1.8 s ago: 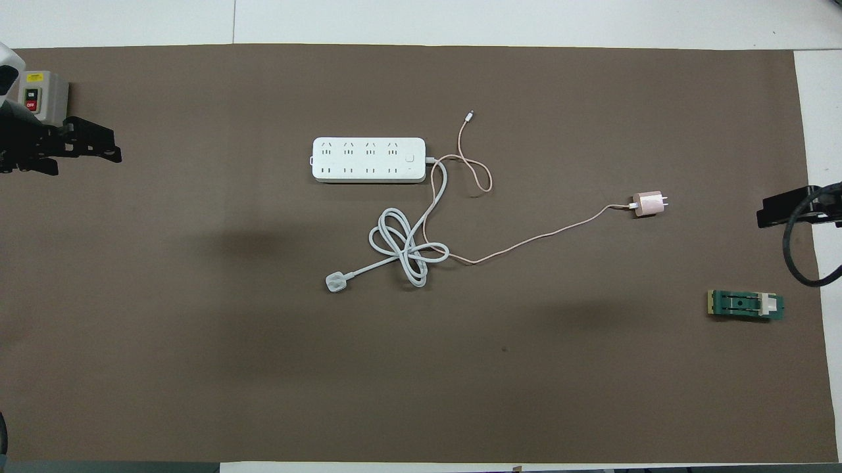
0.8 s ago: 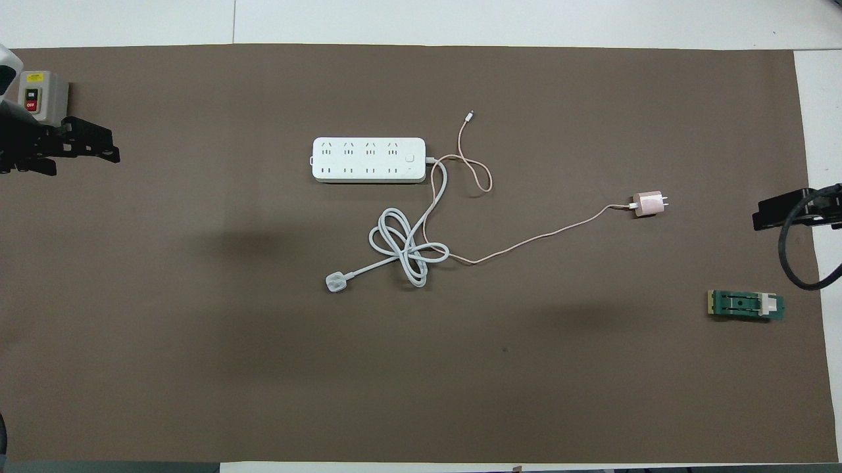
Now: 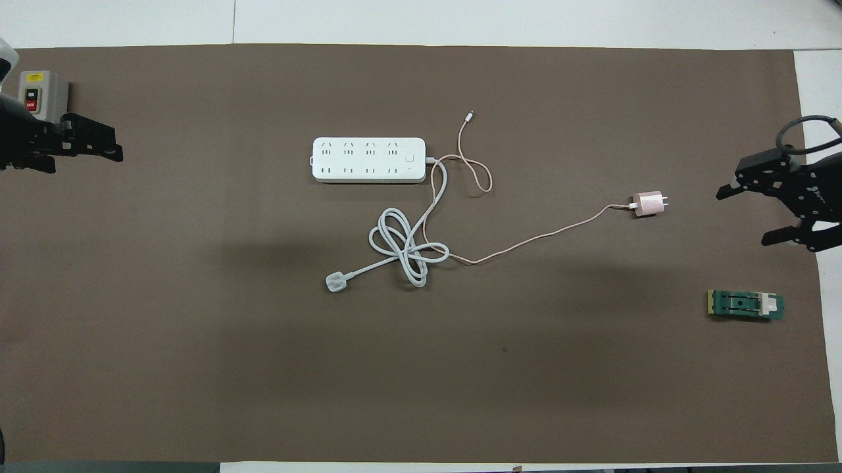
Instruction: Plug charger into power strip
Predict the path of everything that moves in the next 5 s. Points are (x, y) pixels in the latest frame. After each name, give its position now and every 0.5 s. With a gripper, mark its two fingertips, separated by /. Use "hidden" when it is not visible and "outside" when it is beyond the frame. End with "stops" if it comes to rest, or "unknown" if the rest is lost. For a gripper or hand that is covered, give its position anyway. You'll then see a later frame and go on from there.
pink charger with cable: (649, 204) (649, 204) (649, 204) (649, 204) (649, 204) (649, 204) (649, 206) (649, 204) (628, 180) (551, 157) (457, 153)
robot's left gripper: (116, 153)/(52, 164) (194, 150)/(138, 178) (235, 148)/(183, 179) (253, 147)/(208, 186) (281, 153)/(234, 189) (275, 149)/(228, 186) (269, 142)/(225, 183) (264, 135)/(236, 177) (280, 154)/(260, 181) (308, 149)/(297, 171) (324, 127)/(323, 154)
robot's right gripper: (759, 237)/(717, 193) (709, 227)/(689, 175) (691, 232)/(677, 184) (674, 230)/(661, 185) (659, 225)/(648, 181) (653, 227)/(642, 184) (647, 218)/(642, 194) (647, 218)/(642, 195) (629, 193)/(623, 168) (558, 173)/(553, 145) (455, 173)/(451, 144)

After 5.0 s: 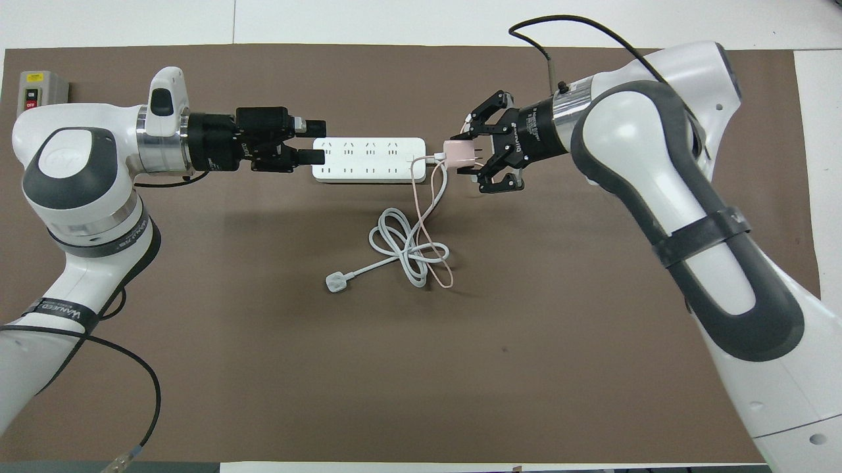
pink charger with cable: (459, 152) (414, 169) (399, 166) (392, 169) (392, 169) (392, 169) (392, 168) (389, 165) (365, 154) (286, 160) (262, 145)
robot's left gripper: (323, 129)/(322, 155) (350, 122)/(350, 149) (370, 140)/(368, 161) (382, 153)/(379, 174) (389, 165)/(387, 183) (392, 169)/(390, 184) (394, 172)/(393, 181) (393, 174)/(392, 179) (366, 162)/(366, 167) (282, 176)/(278, 175) (244, 167)/(236, 158)
robot's right gripper: (458, 172)/(454, 143) (414, 187)/(410, 158) (398, 183)/(396, 154) (392, 188)/(390, 158) (392, 187)/(390, 158) (392, 187)/(390, 158) (392, 186)/(390, 157) (392, 186)/(390, 155) (410, 187)/(408, 132) (501, 148)/(501, 90) (584, 158)/(566, 101)

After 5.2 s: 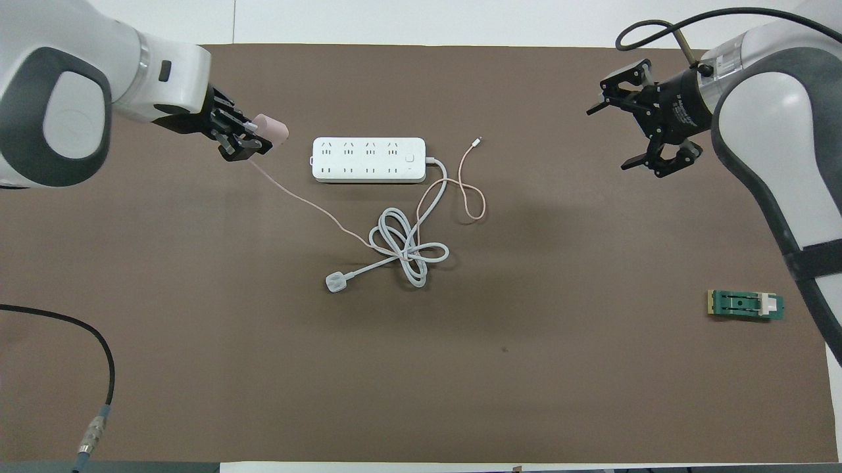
robot's left gripper: (265, 145)/(257, 131) (249, 129)/(244, 111) (268, 142)/(264, 126) (299, 153)/(297, 137) (293, 154)/(292, 139) (300, 153)/(298, 138) (307, 164)/(307, 149) (310, 168)/(310, 153) stops
robot's right gripper: (628, 162)/(595, 114) (697, 158)/(644, 134) (779, 166)/(713, 163) (819, 211)/(747, 213) (826, 214)/(753, 217) stops

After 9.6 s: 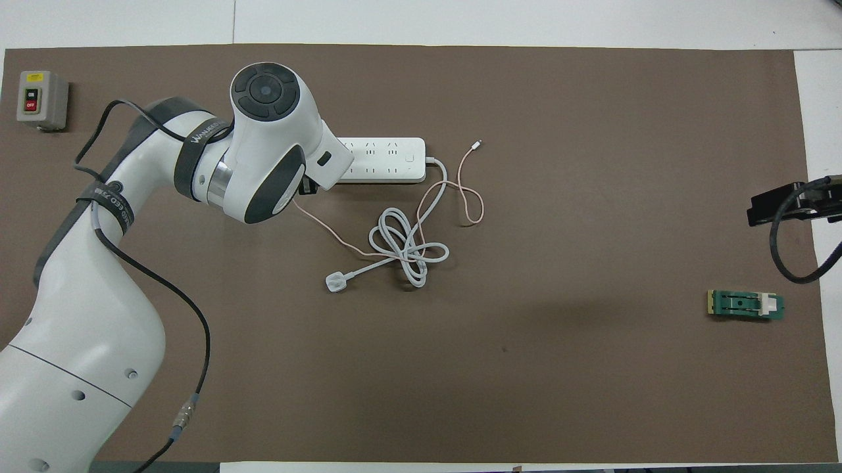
robot's left gripper: (312, 173)/(310, 158) (314, 174)/(312, 159) (314, 174)/(313, 160) (314, 174)/(313, 160) (315, 175)/(314, 161) (315, 175)/(313, 161) (316, 175)/(314, 161) (317, 177)/(315, 161) (314, 168)/(302, 120) (261, 165)/(225, 121) (120, 174)/(50, 175)

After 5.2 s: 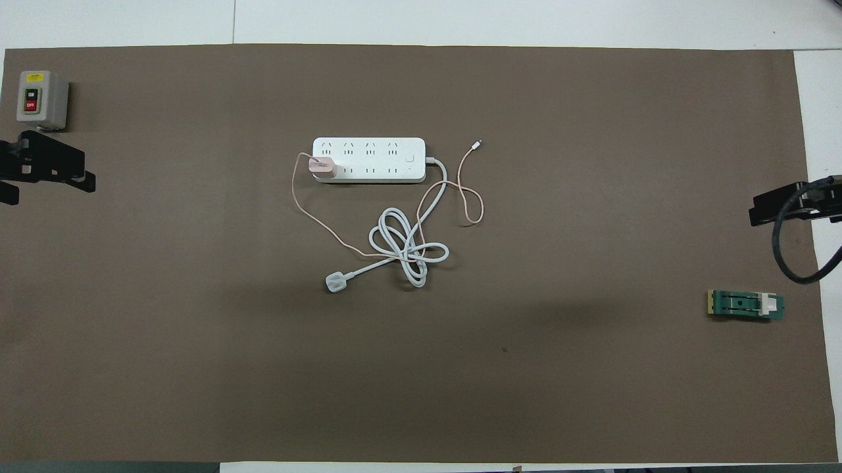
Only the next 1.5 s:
robot's left gripper: (88, 184)/(15, 196) (97, 214)/(22, 227) (97, 221)/(19, 234) (110, 222)/(37, 229)

